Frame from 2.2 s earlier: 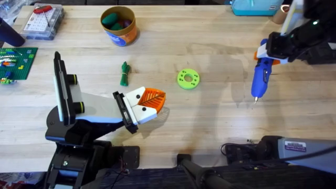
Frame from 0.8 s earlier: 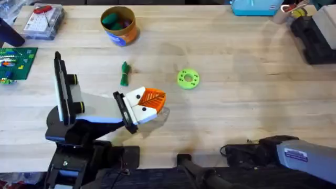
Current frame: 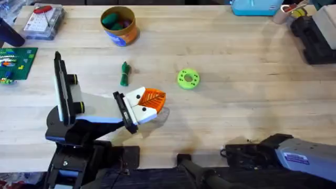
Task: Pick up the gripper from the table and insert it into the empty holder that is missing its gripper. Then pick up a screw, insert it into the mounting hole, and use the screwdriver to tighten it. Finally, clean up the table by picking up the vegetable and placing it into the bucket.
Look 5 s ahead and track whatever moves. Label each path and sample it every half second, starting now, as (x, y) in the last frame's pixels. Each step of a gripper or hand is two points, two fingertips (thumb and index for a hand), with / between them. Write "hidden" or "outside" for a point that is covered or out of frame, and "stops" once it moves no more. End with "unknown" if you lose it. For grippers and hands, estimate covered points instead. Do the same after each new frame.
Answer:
blue electric screwdriver: hidden hidden hidden (129, 7) (130, 15) (129, 23) (125, 28) (120, 33) (116, 38) (116, 42) (115, 46)
right gripper: outside outside outside outside outside outside outside outside (105, 39)/(112, 13) (107, 48)/(113, 23) (108, 57)/(113, 33)

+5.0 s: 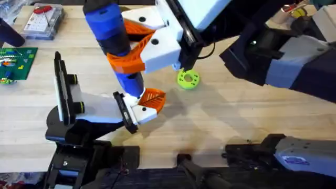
blue electric screwdriver: (115, 46) (116, 48) (117, 49) (117, 49) (117, 50) (117, 50) (119, 31) (136, 22) (191, 27) (235, 34) (232, 48)
right gripper: (108, 57)/(113, 33) (109, 58)/(114, 34) (109, 58)/(114, 34) (109, 58)/(115, 35) (110, 58)/(115, 35) (110, 59)/(115, 36) outside outside (168, 8)/(183, 3) (214, 23)/(225, 17) (216, 50)/(222, 40)

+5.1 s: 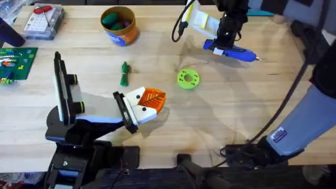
blue electric screwdriver: (231, 51) (228, 53) (227, 54) (227, 54) (227, 54) (227, 54) (227, 54) (227, 54) (227, 54) (227, 54) (226, 57)
left gripper: (165, 92)/(166, 94) (160, 86)/(171, 104) (144, 78)/(164, 96) (119, 69)/(147, 76) (100, 63)/(134, 62) (102, 67)/(134, 66) (104, 71)/(134, 71) (106, 74)/(134, 74) (114, 75)/(132, 74) (120, 71)/(130, 72) (121, 67)/(129, 68)
right gripper: (217, 55)/(221, 45) (215, 65)/(222, 41) (218, 63)/(233, 39) (226, 53)/(249, 36) (234, 47)/(265, 37) (244, 58)/(278, 49) (254, 68)/(291, 61) (259, 74)/(299, 69) (256, 72)/(294, 68) (250, 68)/(284, 66) (245, 65)/(276, 64)
human hand: outside outside outside outside outside outside outside outside outside (220, 79)/(227, 69) (216, 65)/(227, 54)

